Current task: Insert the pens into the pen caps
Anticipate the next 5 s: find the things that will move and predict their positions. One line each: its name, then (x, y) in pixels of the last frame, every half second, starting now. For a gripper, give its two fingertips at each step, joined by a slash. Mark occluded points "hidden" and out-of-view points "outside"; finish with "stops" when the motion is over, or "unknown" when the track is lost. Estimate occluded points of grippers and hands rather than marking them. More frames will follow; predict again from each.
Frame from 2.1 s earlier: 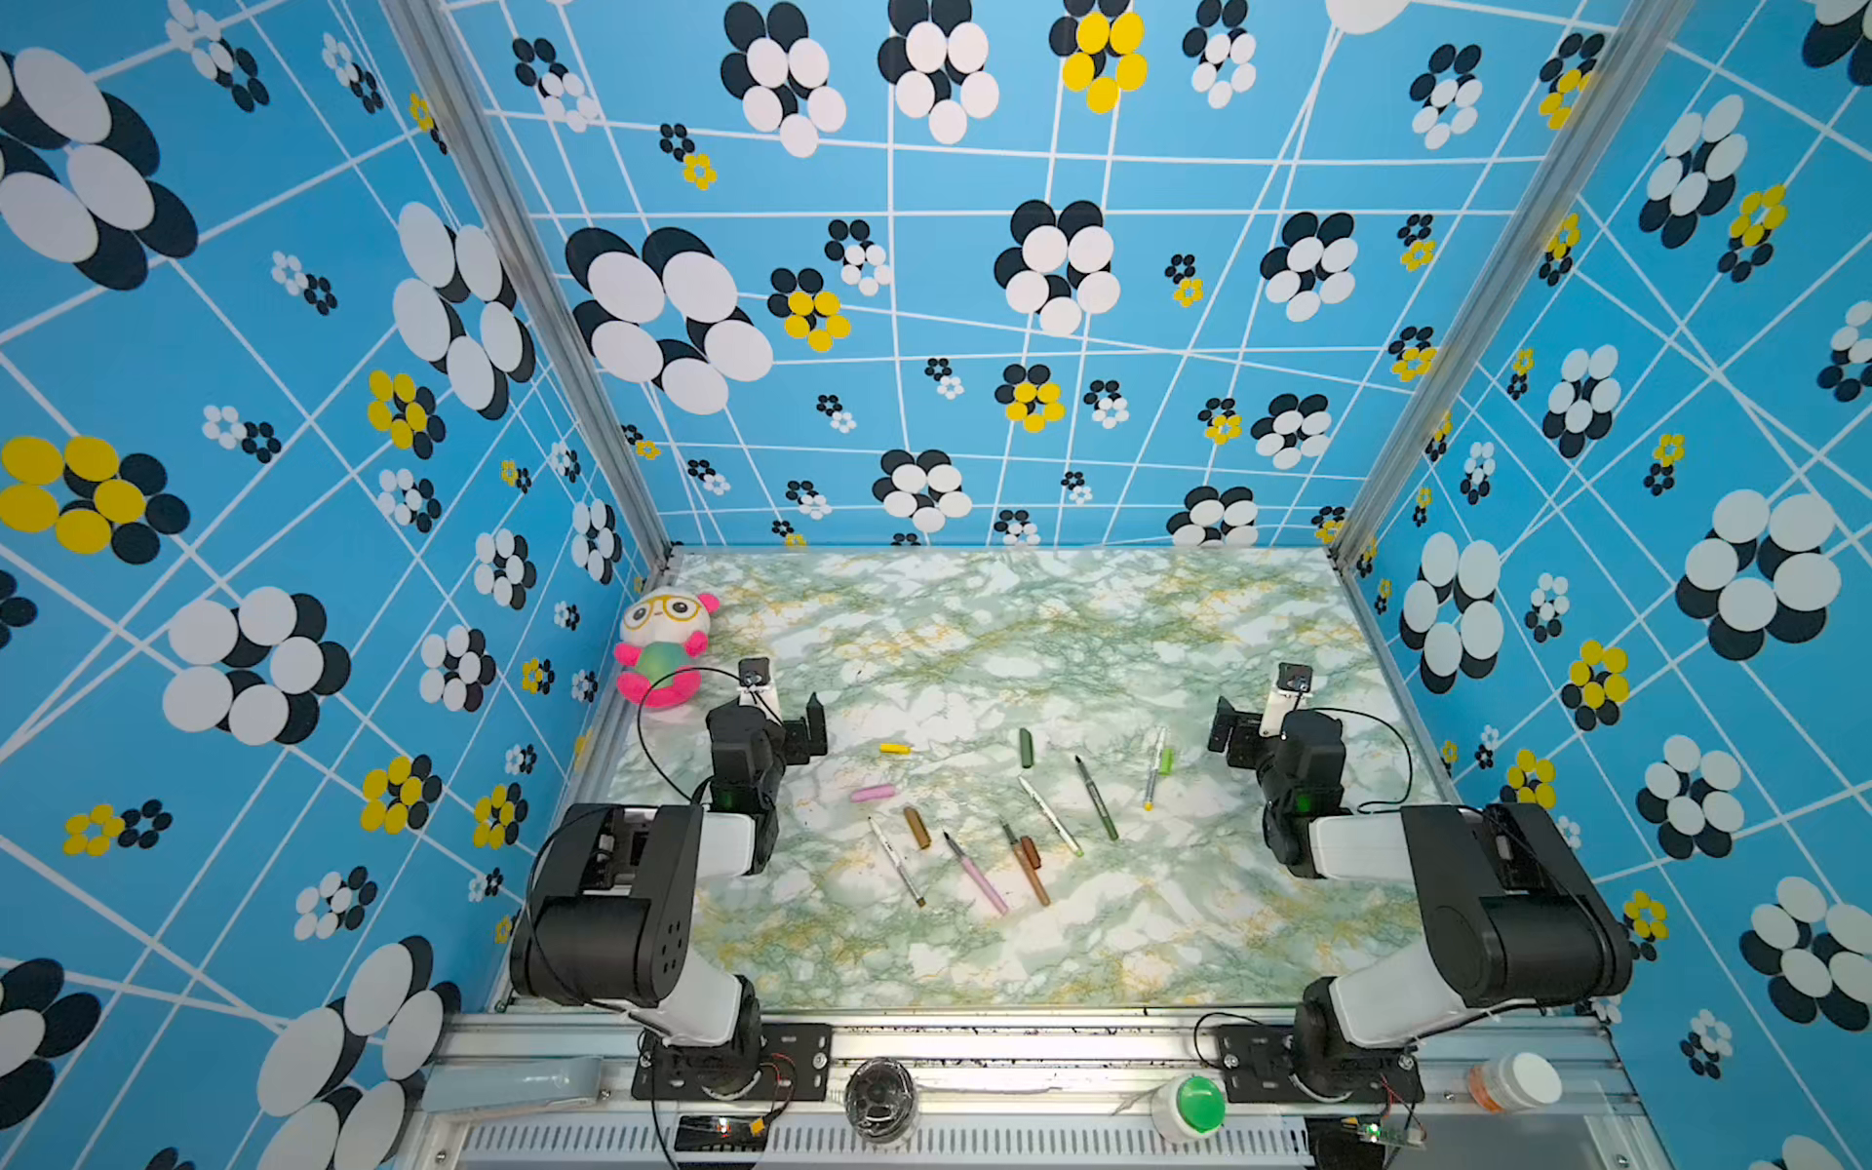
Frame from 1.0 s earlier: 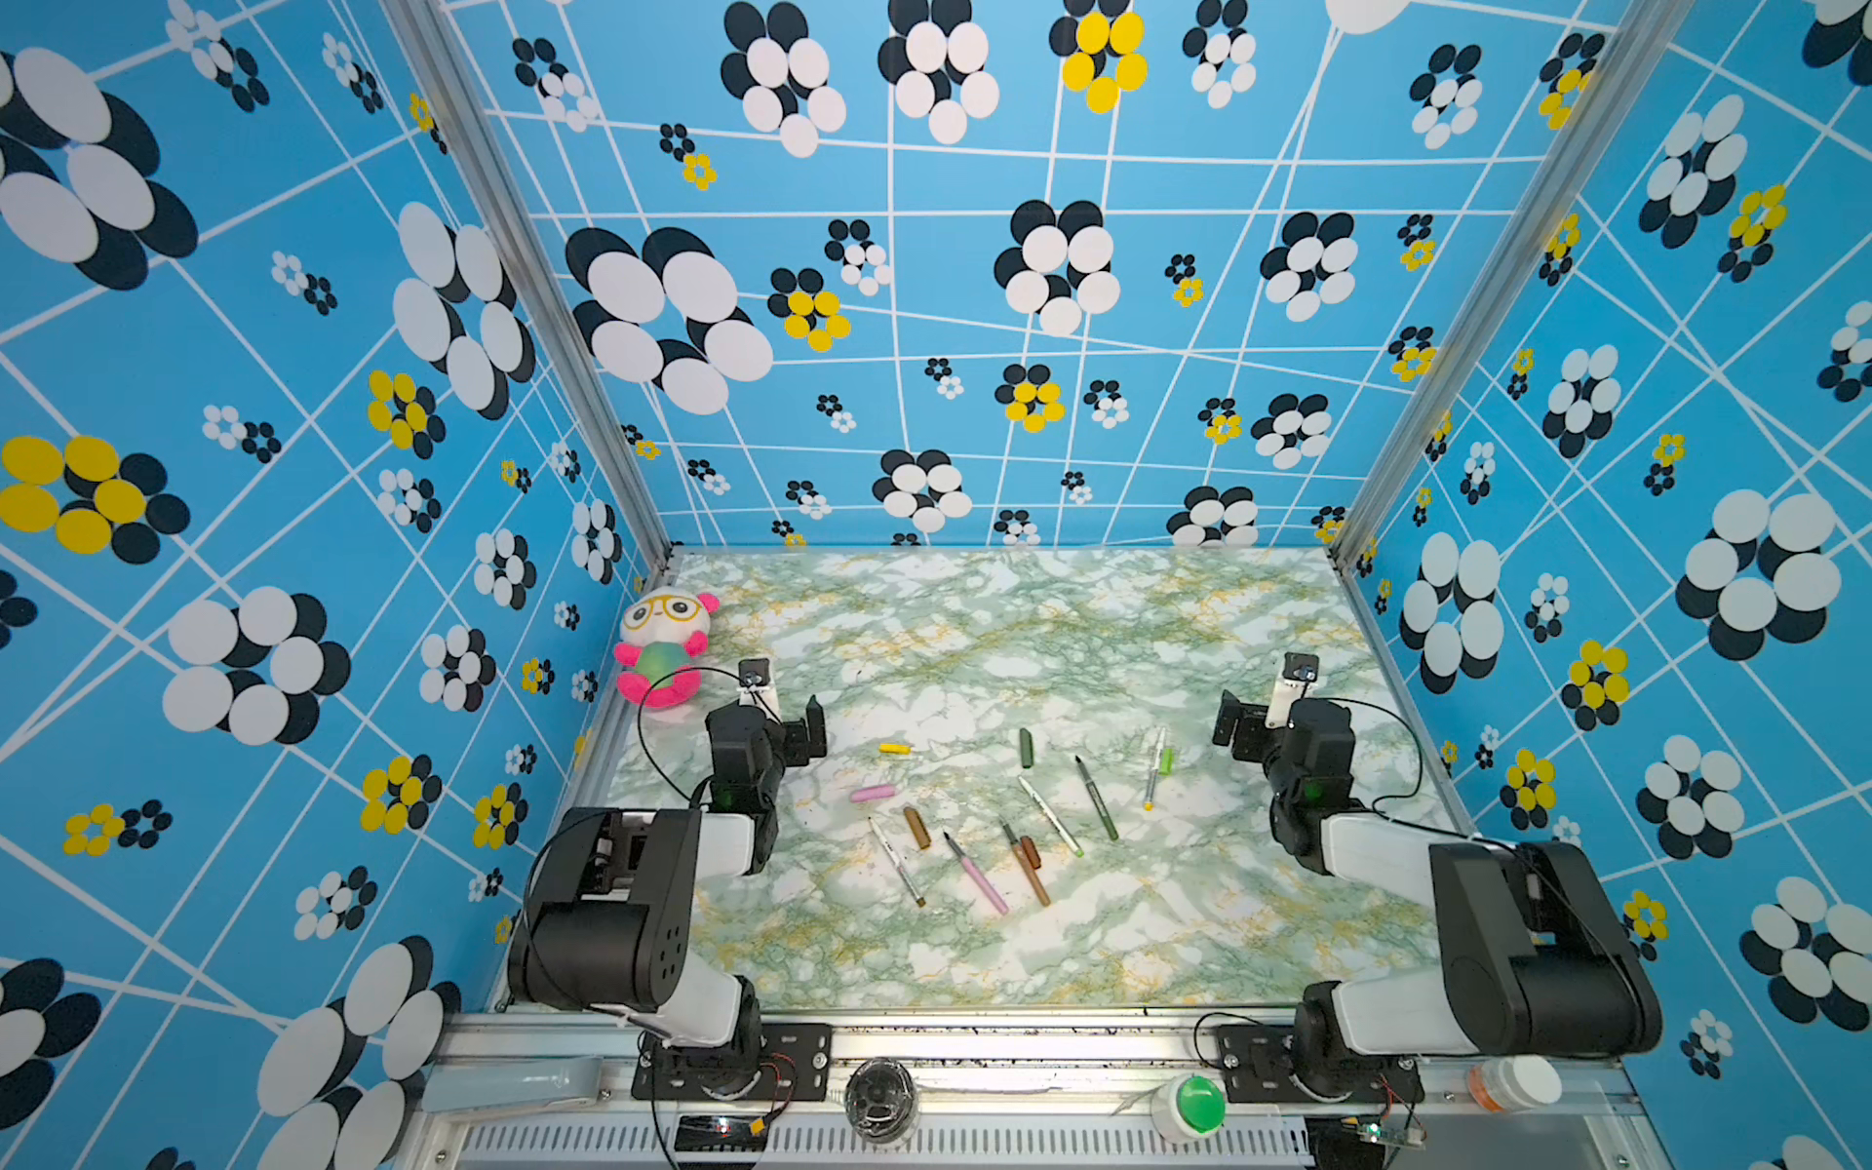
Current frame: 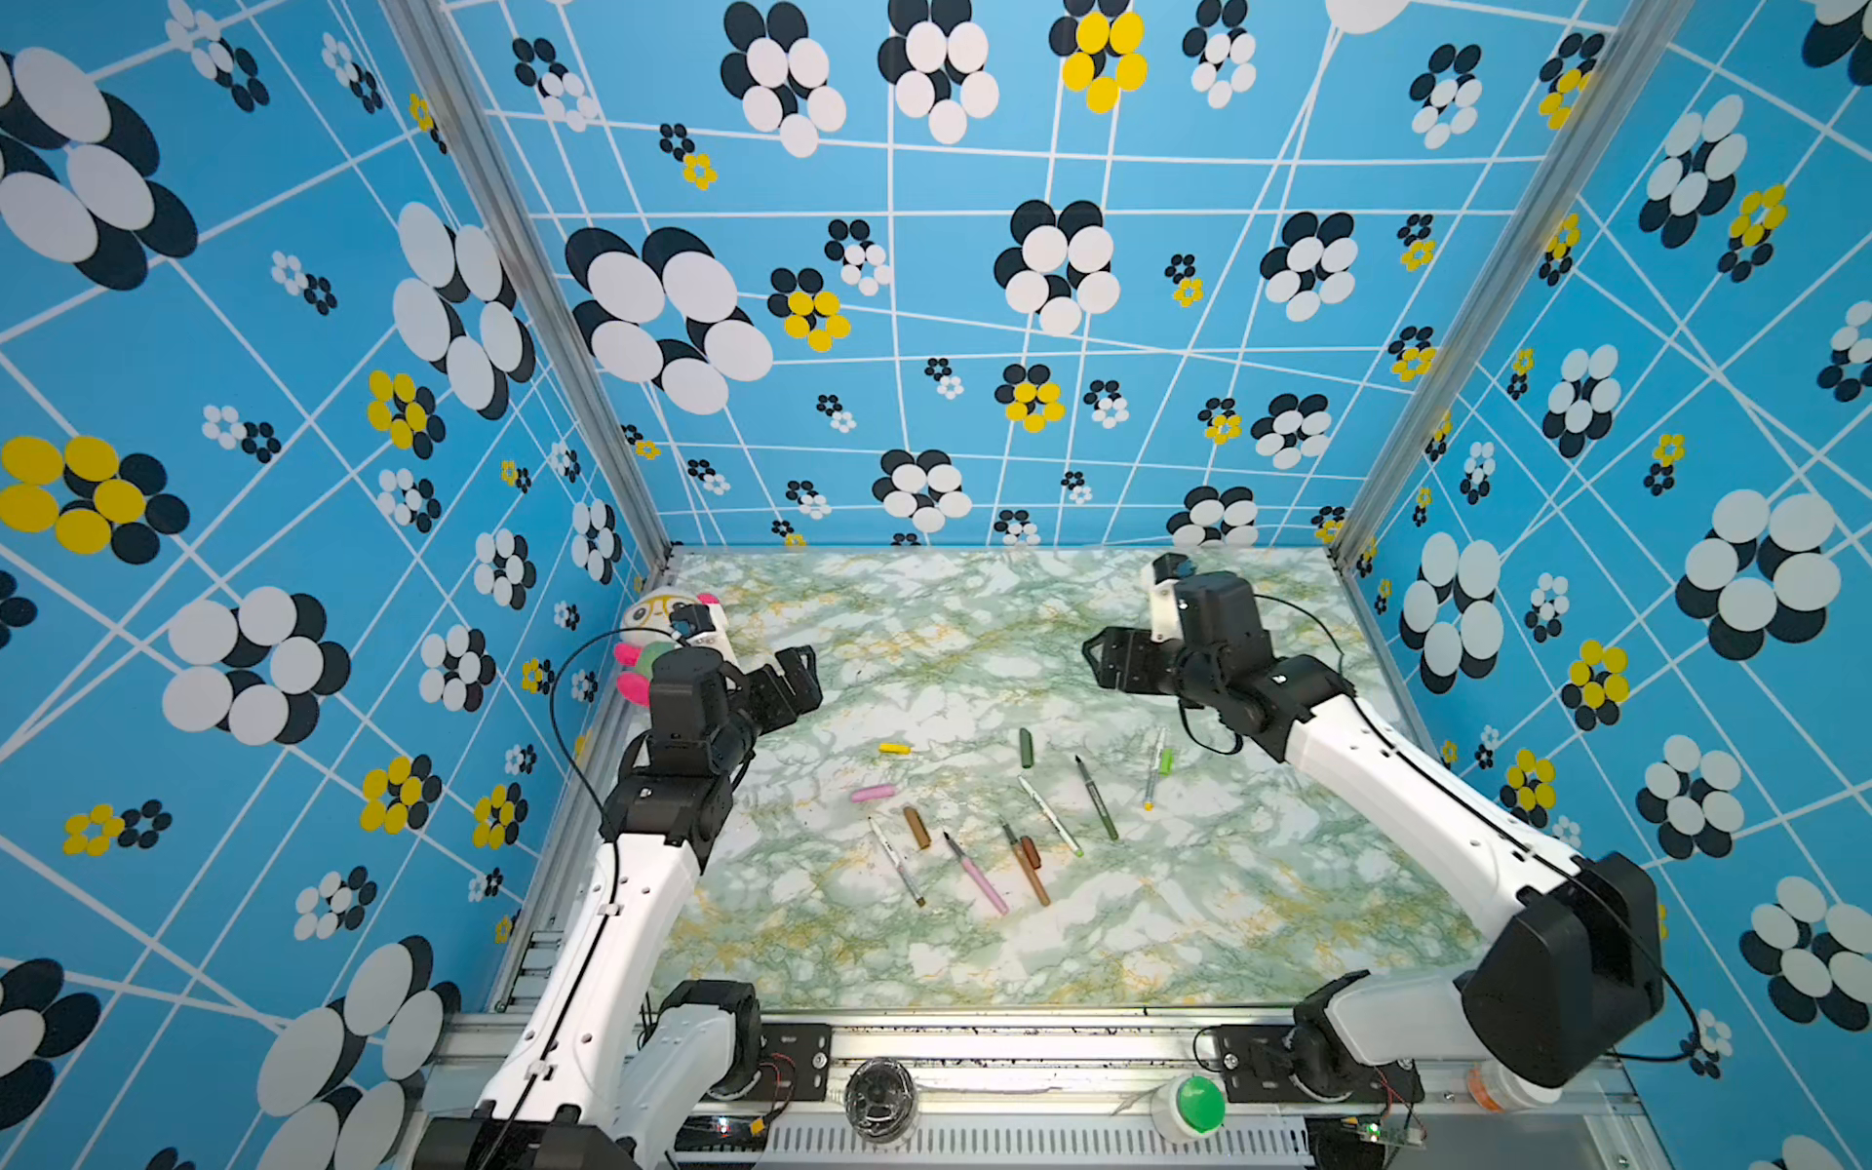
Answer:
pink pen: (974, 872) (974, 872) (974, 872) (976, 867) (979, 859) (976, 762) (974, 678) (971, 655) (966, 658) (911, 660) (761, 684)
robot's left gripper: (745, 680)/(811, 654) (748, 733)/(810, 701) (743, 736)/(805, 703) (740, 740)/(803, 706) (740, 738)/(802, 703) (816, 703)/(872, 688) (941, 718)/(987, 731) (959, 692)/(991, 698) (977, 686)/(988, 687) (950, 678)/(957, 679) (742, 701)/(752, 698)
robot's right gripper: (1085, 649)/(1136, 653) (977, 827)/(1008, 801) (960, 870)/(980, 848) (960, 859)/(972, 844) (961, 845)/(966, 840) (963, 701)/(968, 700) (968, 629)/(973, 630) (964, 642)/(968, 643) (964, 641)/(967, 641) (956, 642)/(972, 644) (905, 713)/(931, 697)

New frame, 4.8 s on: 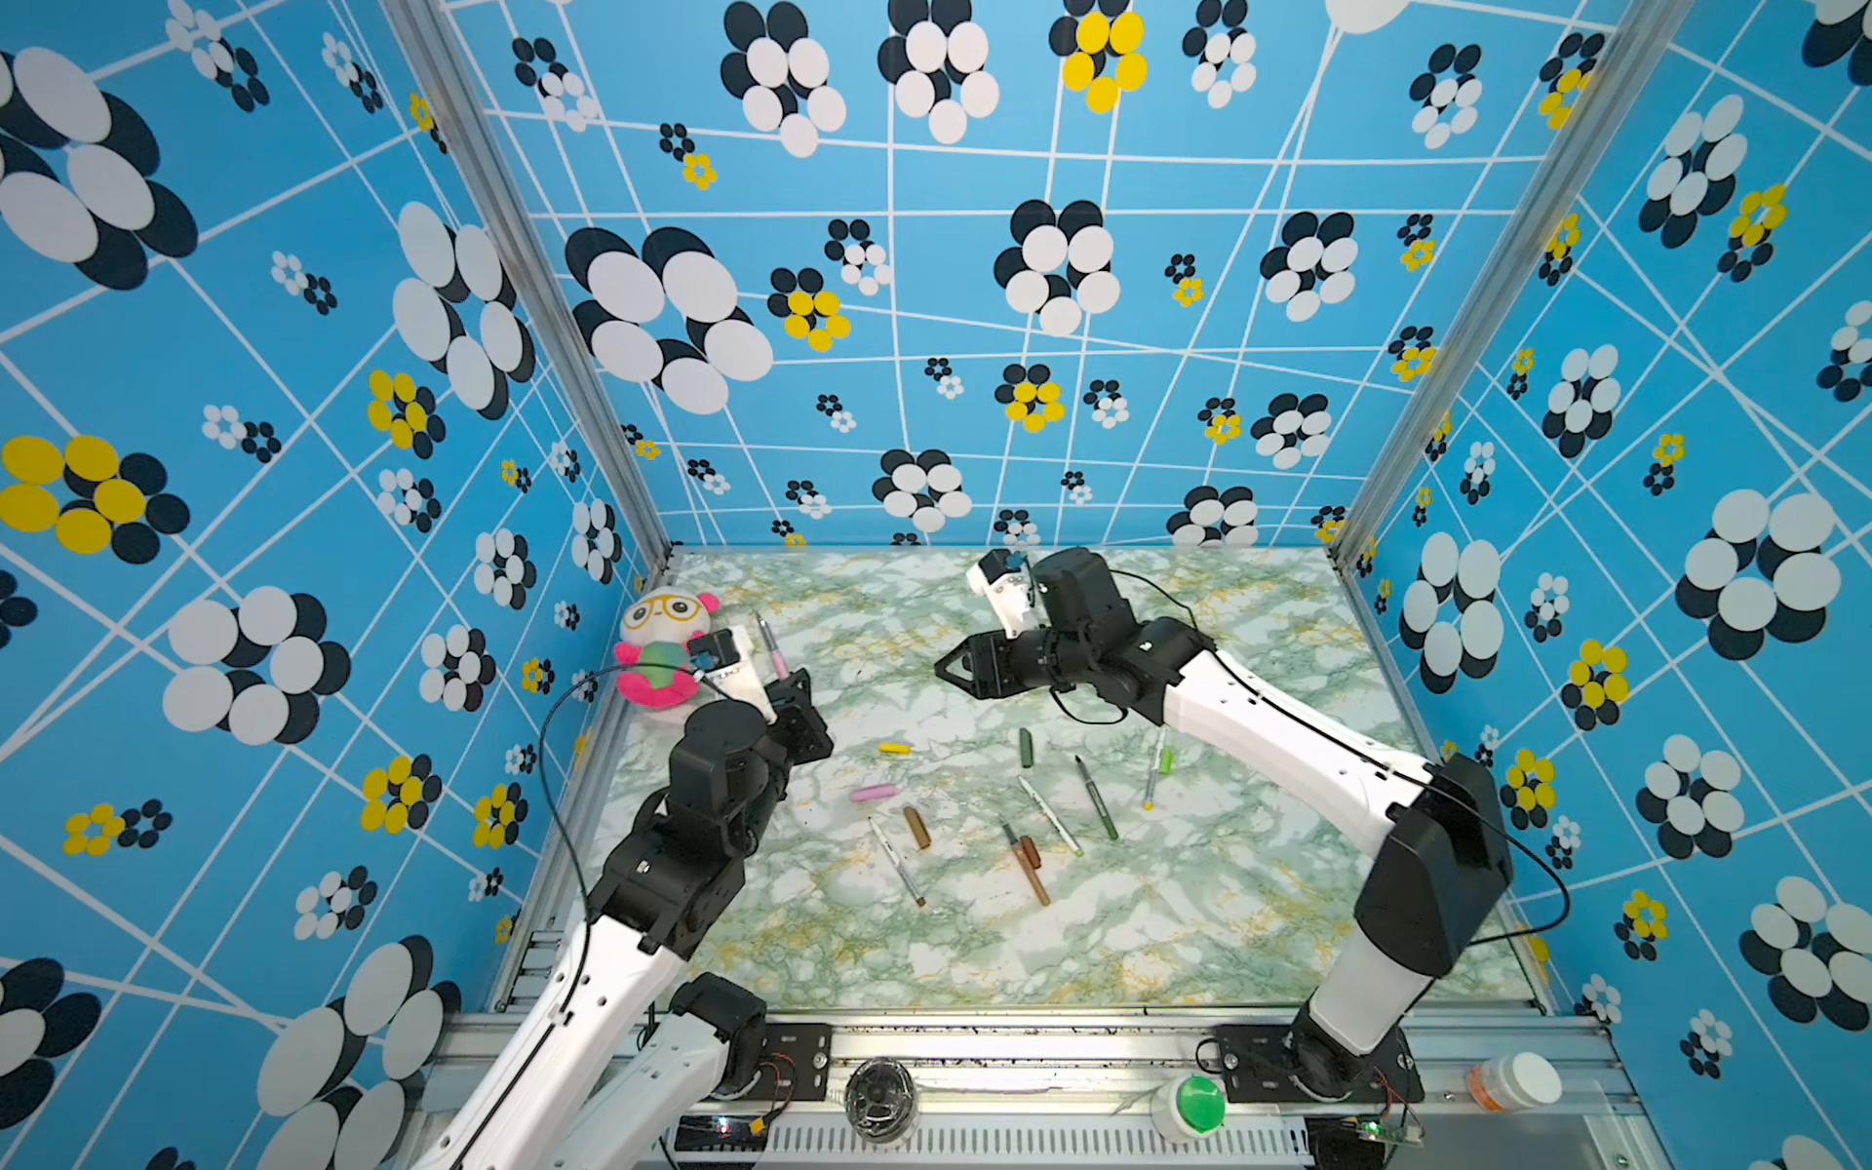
pink pen: (781, 670) (722, 714) (696, 732) (690, 735) (686, 737) (687, 737) (735, 729) (911, 702) (974, 702) stops
pink pen cap: (872, 790) (872, 790) hidden hidden hidden hidden hidden (1012, 611) (1012, 611) (992, 623) (983, 635)
robot's left gripper: (797, 678)/(806, 675) (717, 727)/(726, 723) (715, 733)/(724, 729) (709, 734)/(719, 729) (703, 734)/(713, 730) (704, 733)/(714, 728) (747, 726)/(757, 723) (932, 721)/(940, 723) (986, 727)/(992, 729) stops
robot's right gripper: (936, 671)/(961, 665) (879, 788)/(897, 761) (861, 796)/(877, 769) (867, 803)/(877, 784) (867, 793)/(874, 780) (867, 789)/(872, 783) (891, 711)/(897, 708) (1009, 595)/(1013, 598) (1009, 595)/(1013, 598) (986, 610)/(990, 614) (974, 623)/(977, 626)

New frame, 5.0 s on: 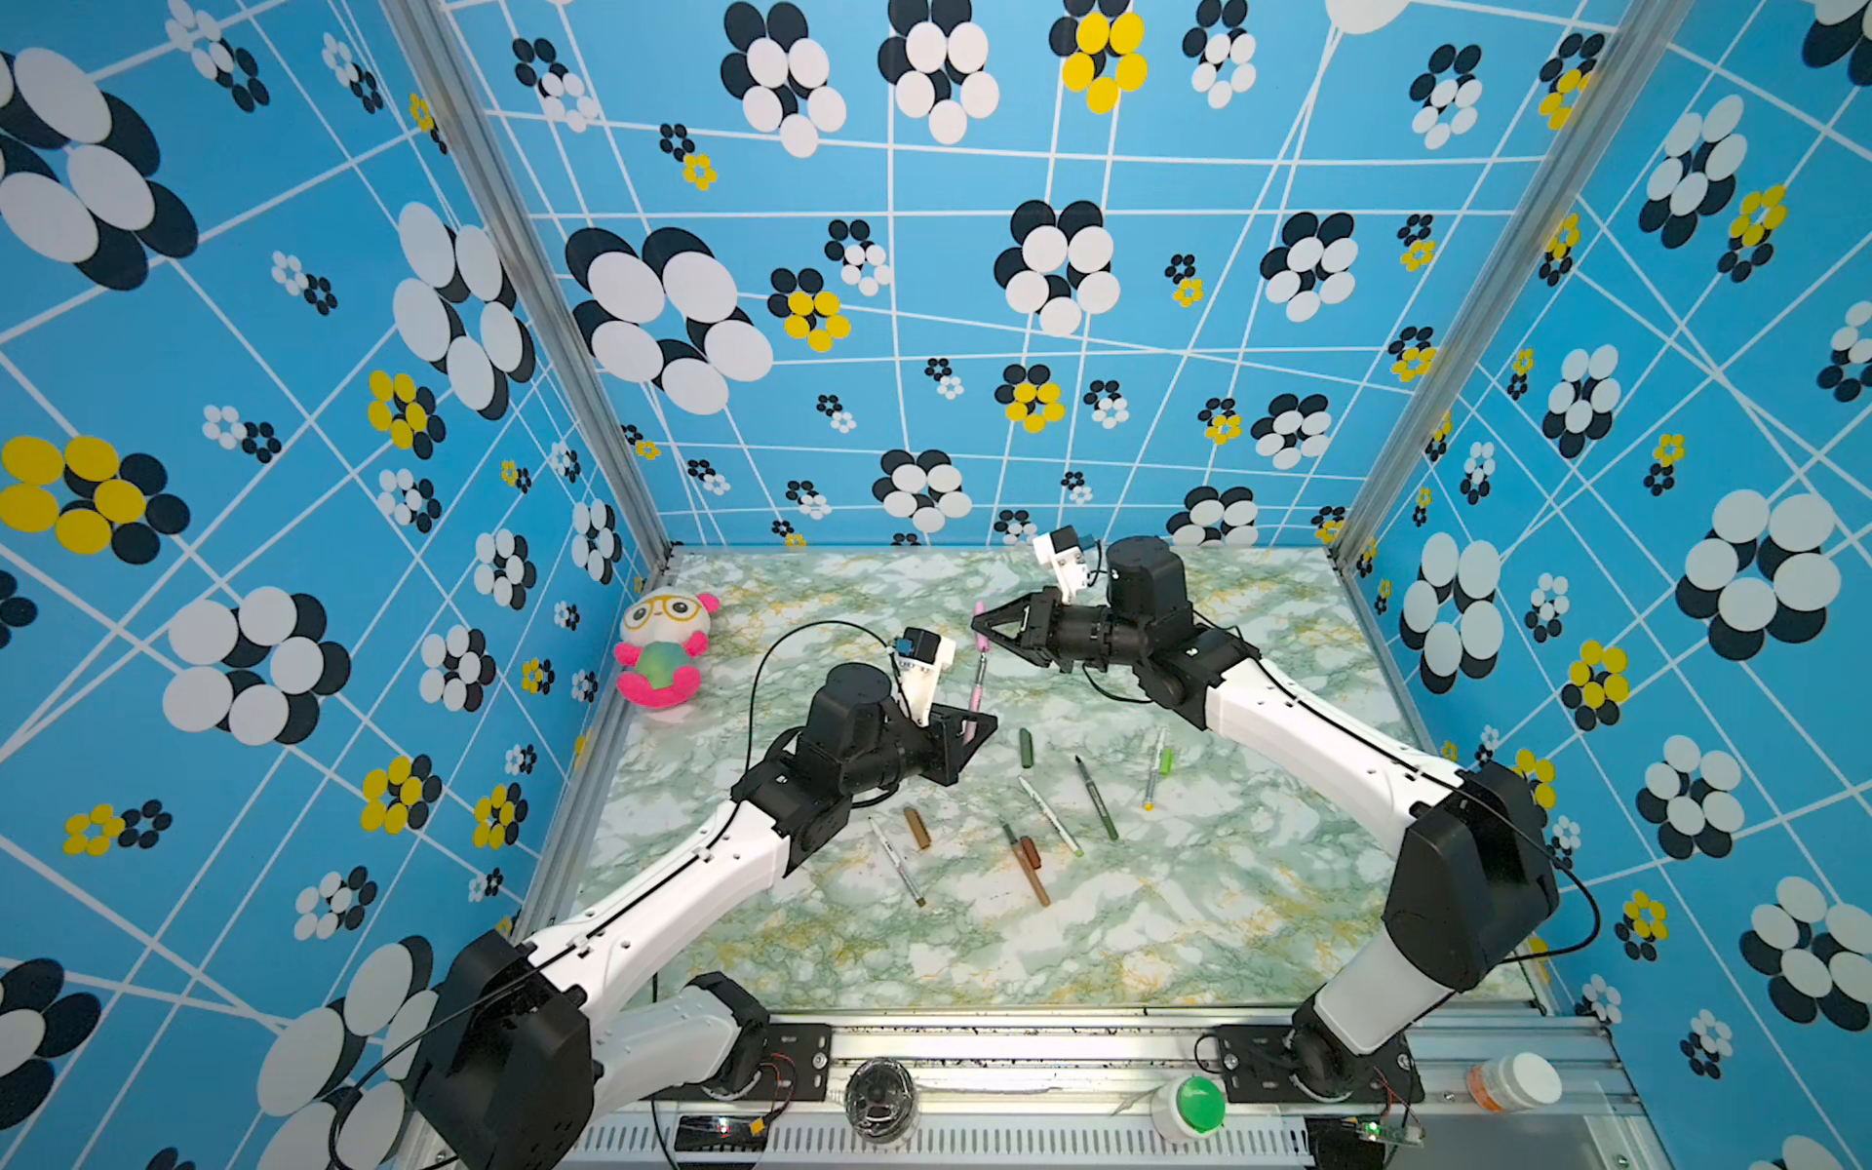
pink pen: (974, 696) (974, 696) (974, 696) (972, 692) (972, 687) (975, 681) (976, 672) (974, 661) (974, 655) (979, 645) (982, 635)
pink pen cap: (983, 635) (981, 629) (980, 626) (978, 632) (977, 632) (977, 627) (976, 621) (975, 616) (978, 615) (985, 607) (990, 597)
robot's left gripper: (990, 722)/(996, 724) (990, 723)/(997, 725) (989, 722)/(995, 723) (989, 720)/(995, 722) (987, 719)/(993, 720) (991, 716)/(997, 716) (995, 700)/(1001, 700) (995, 691)/(1001, 691) (987, 683)/(994, 684) (994, 671)/(1001, 672) (999, 657)/(1006, 658)

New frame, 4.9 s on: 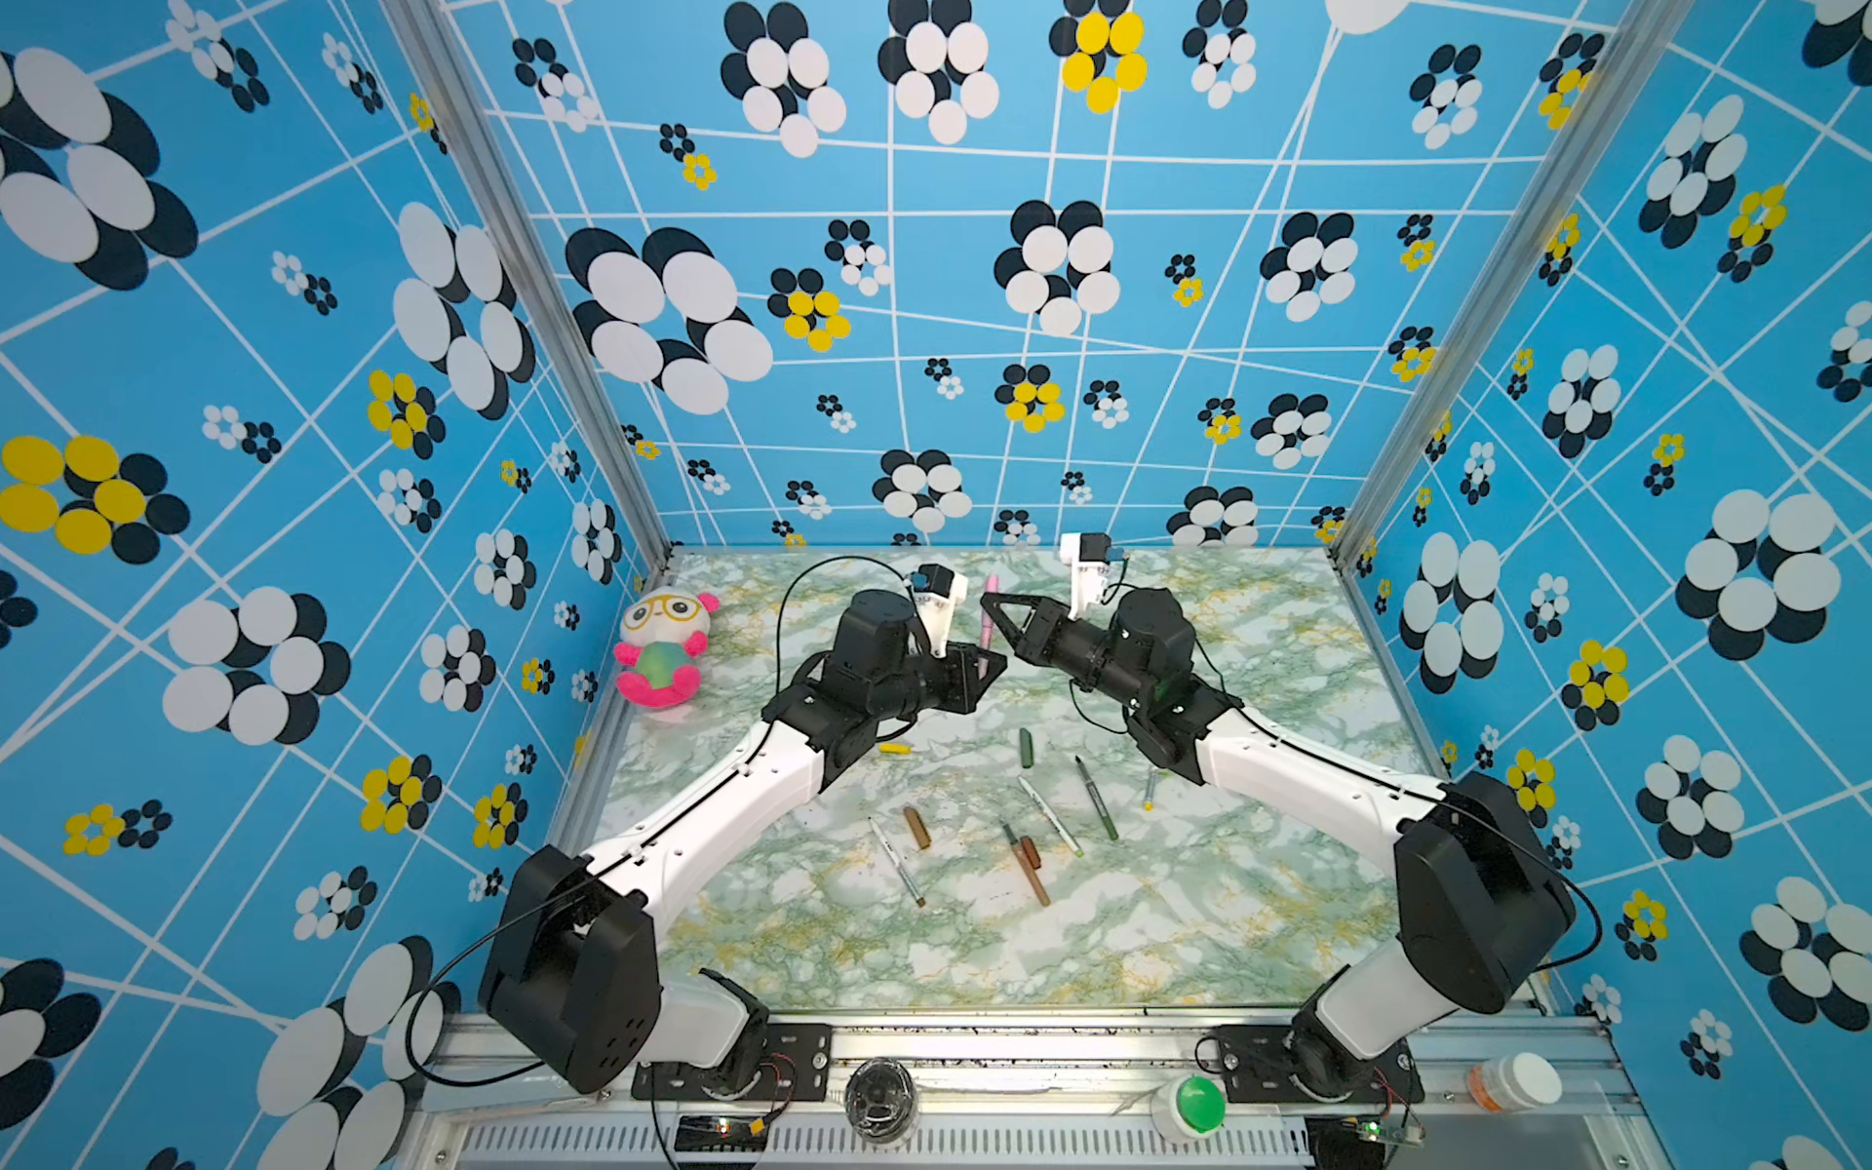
pink pen: (983, 635) (981, 637) (984, 634) (988, 634) (992, 638) (1050, 649) (1076, 674) (1100, 697) (1109, 711) stops
pink pen cap: (992, 597) (985, 599) (985, 596) (988, 596) (992, 600) (1056, 608) hidden hidden hidden hidden (1106, 682)
robot's left gripper: (999, 657)/(1005, 658) (1000, 657)/(1006, 658) (1002, 657)/(1008, 658) (1009, 661)/(1015, 662) (1009, 665)/(1017, 666) (960, 688)/(1008, 702) (940, 699)/(994, 715) (938, 702)/(993, 718) (938, 702)/(993, 718) (935, 702)/(996, 719) (908, 695)/(971, 703)
robot's right gripper: (981, 604)/(985, 605) (976, 599)/(987, 602) (983, 620)/(999, 623) (978, 635)/(984, 636) (982, 639)/(987, 639) (1046, 639)/(1051, 641) (1080, 686)/(1087, 686) (1095, 698)/(1101, 698) (1105, 701)/(1113, 701) (1094, 691)/(1118, 693) (1135, 698)/(1163, 703)

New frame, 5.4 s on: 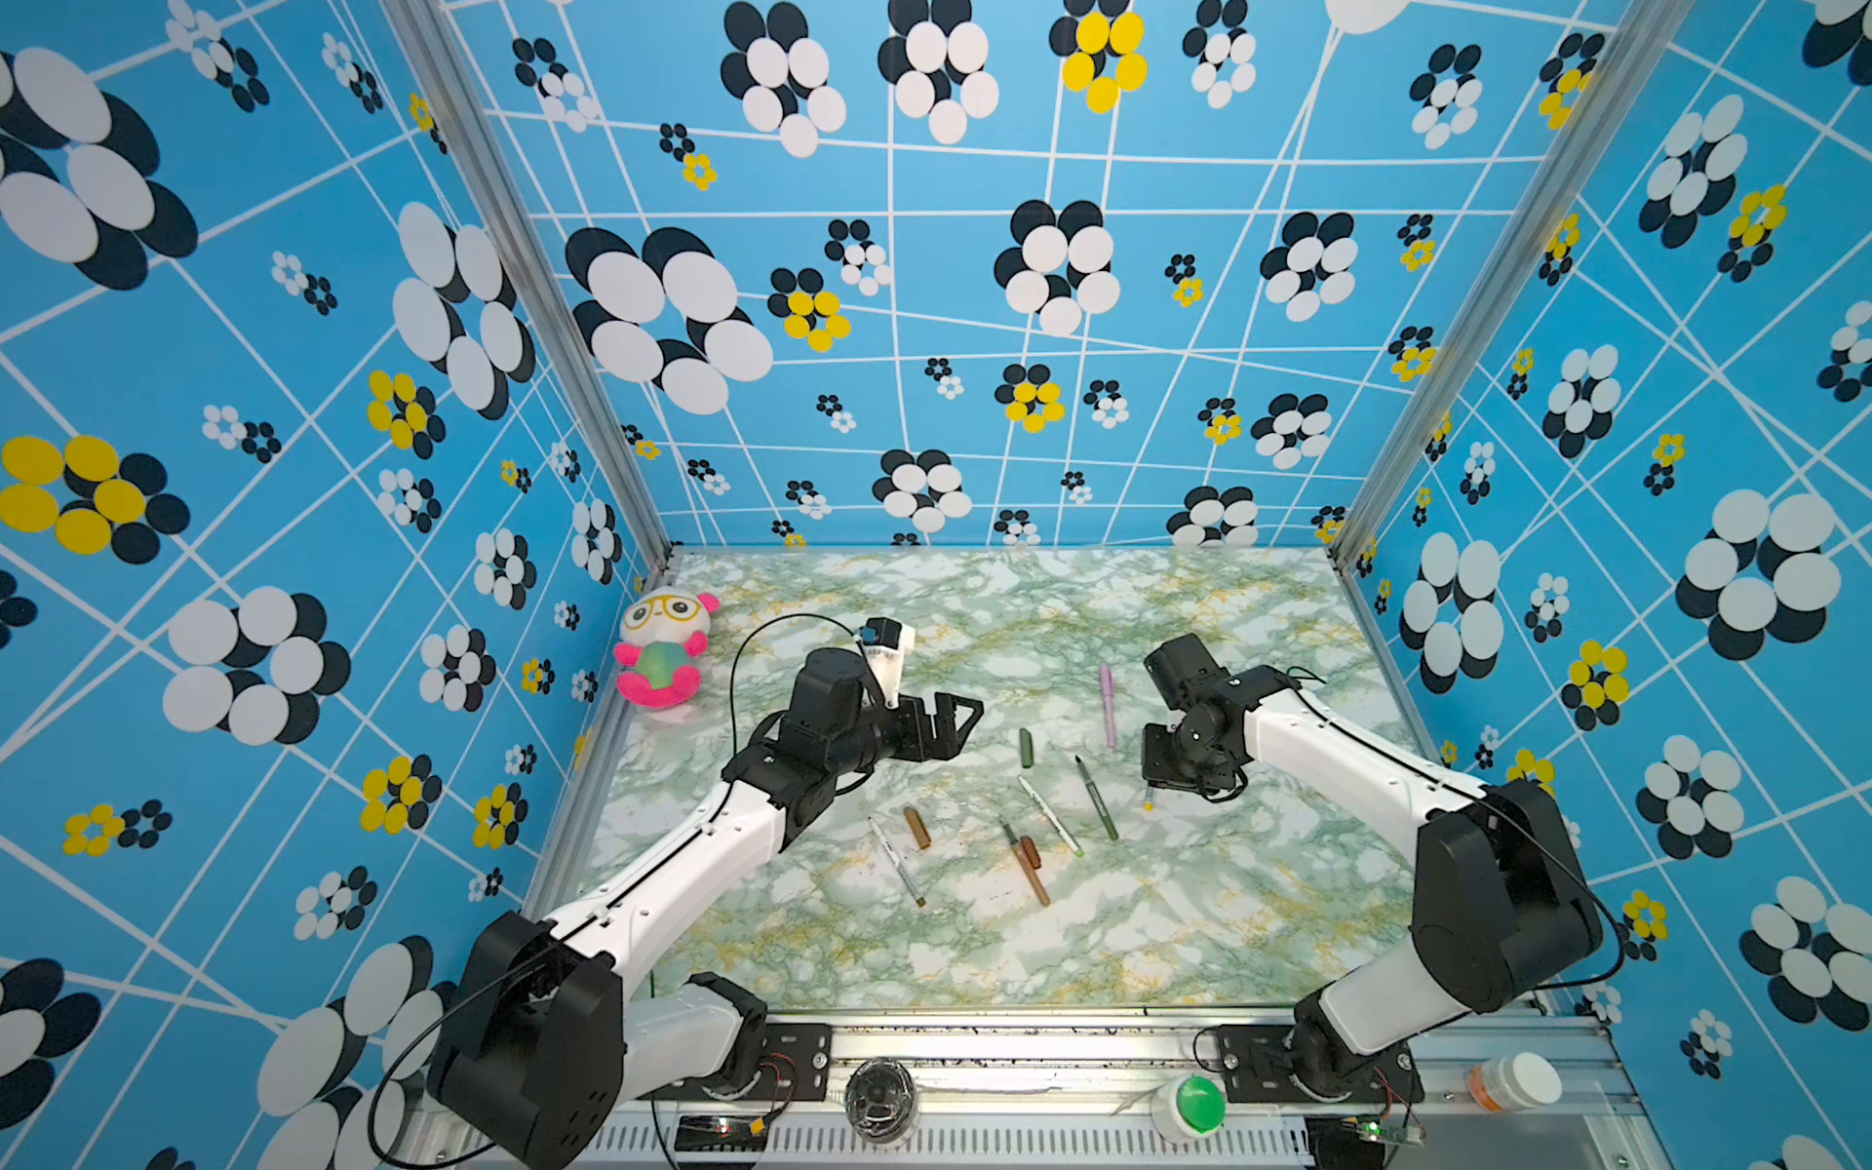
white pen with yellow end: (1152, 769) (1152, 769) (1149, 767) (1134, 755) (1128, 737) (1107, 695) (1080, 669) (1046, 666) (1017, 663) (1012, 661) (912, 667)
robot's left gripper: (924, 704)/(981, 709) (932, 701)/(987, 704) (935, 701)/(990, 704) (938, 697)/(992, 700) (938, 698)/(992, 700) (940, 698)/(991, 700) (978, 703)/(1017, 710) (1006, 696)/(1039, 700) (1018, 691)/(1039, 693) (1024, 690)/(1032, 690) (1007, 688)/(1013, 688)
robot's right gripper: (1152, 778)/(1178, 781) (1143, 787)/(1162, 790) (1138, 782)/(1151, 783) (1126, 760)/(1139, 761) (1126, 749)/(1133, 749) (1126, 732)/(1132, 733) (1055, 664)/(1059, 665) (1023, 663)/(1027, 664) (1016, 656)/(1019, 657) stops

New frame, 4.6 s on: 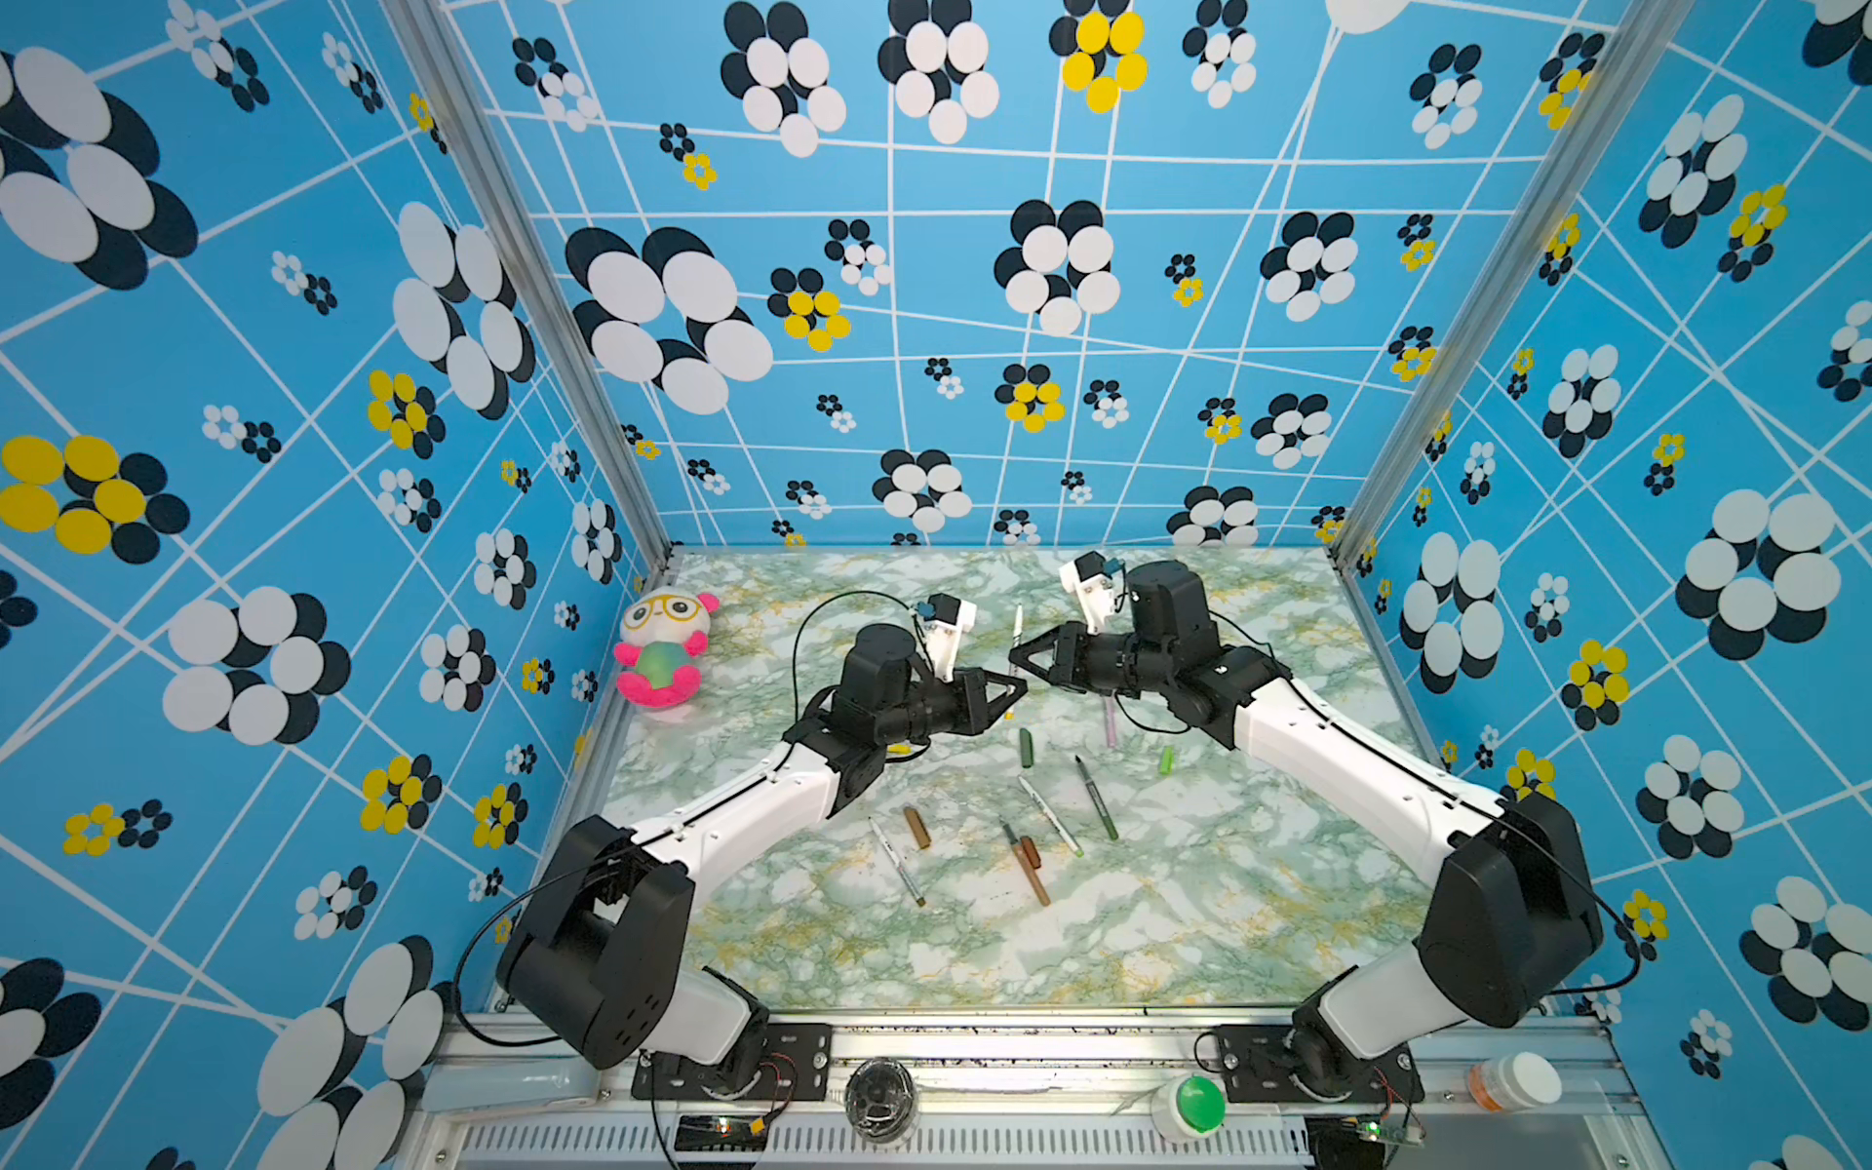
white pen with yellow end: (1015, 658) (887, 669) (778, 683) (746, 704) (740, 708) (740, 710) (740, 711) (793, 702) (916, 696) (954, 687) (959, 690)
yellow pen cap: (892, 749) (892, 749) (892, 749) (892, 749) hidden hidden hidden hidden (992, 626) (977, 629) (968, 629)
robot's left gripper: (1022, 688)/(1027, 688) (976, 682)/(982, 682) (782, 718)/(791, 715) (761, 734)/(770, 731) (760, 734)/(768, 731) (759, 737)/(767, 733) (759, 738)/(767, 734) (810, 732)/(818, 729) (924, 728)/(930, 728) (960, 721)/(966, 721) (966, 722)/(972, 722)
robot's right gripper: (1011, 656)/(1014, 657) (1000, 659)/(1016, 662) (907, 722)/(932, 708) (892, 753)/(915, 733) (892, 753)/(913, 734) (886, 752)/(900, 738) (887, 747)/(892, 743) (924, 717)/(929, 716) (986, 610)/(990, 612) (970, 613)/(974, 616) (964, 609)/(968, 612)

